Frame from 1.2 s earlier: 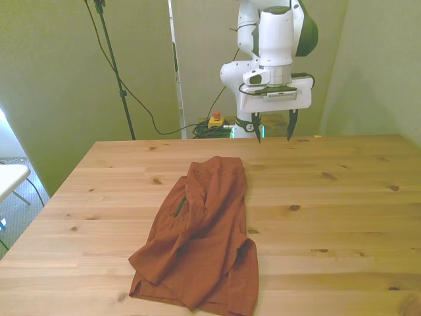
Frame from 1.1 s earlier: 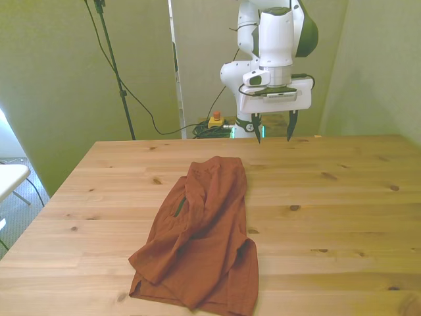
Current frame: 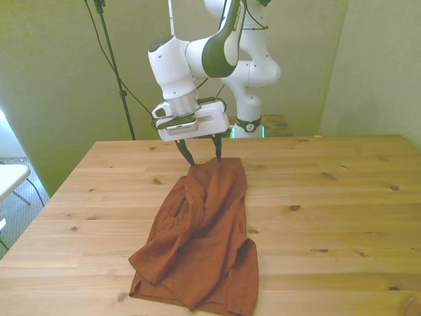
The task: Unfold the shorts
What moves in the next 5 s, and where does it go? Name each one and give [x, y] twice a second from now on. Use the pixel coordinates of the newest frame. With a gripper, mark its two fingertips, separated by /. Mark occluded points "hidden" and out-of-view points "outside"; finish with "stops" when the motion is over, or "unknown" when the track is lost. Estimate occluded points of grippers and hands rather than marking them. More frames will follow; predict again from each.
gripper: [194, 162]/[218, 159] [181, 159]/[204, 155] [201, 168]/[222, 159] [201, 168]/[221, 159] [204, 166]/[215, 161] [203, 165]/[205, 164] [191, 162]/[191, 162] [199, 155]/[199, 155] [243, 141]/[243, 141] [256, 146]/[263, 142] [287, 149]/[302, 138]

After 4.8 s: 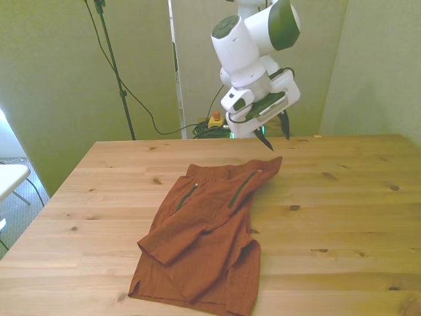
rust-orange shorts: [207, 236] [207, 237] [207, 237] [207, 237] [207, 237] [207, 237] [207, 237] [208, 237] [208, 237] [213, 239] [235, 243]
gripper: [272, 146]/[284, 138] [270, 155]/[298, 145] [166, 173]/[194, 175] [156, 189]/[179, 197] [145, 220]/[166, 232] [147, 233]/[167, 246] [149, 237]/[161, 245] [153, 238]/[157, 240] [196, 224]/[197, 224] [270, 219]/[270, 219] [344, 239]/[344, 239]

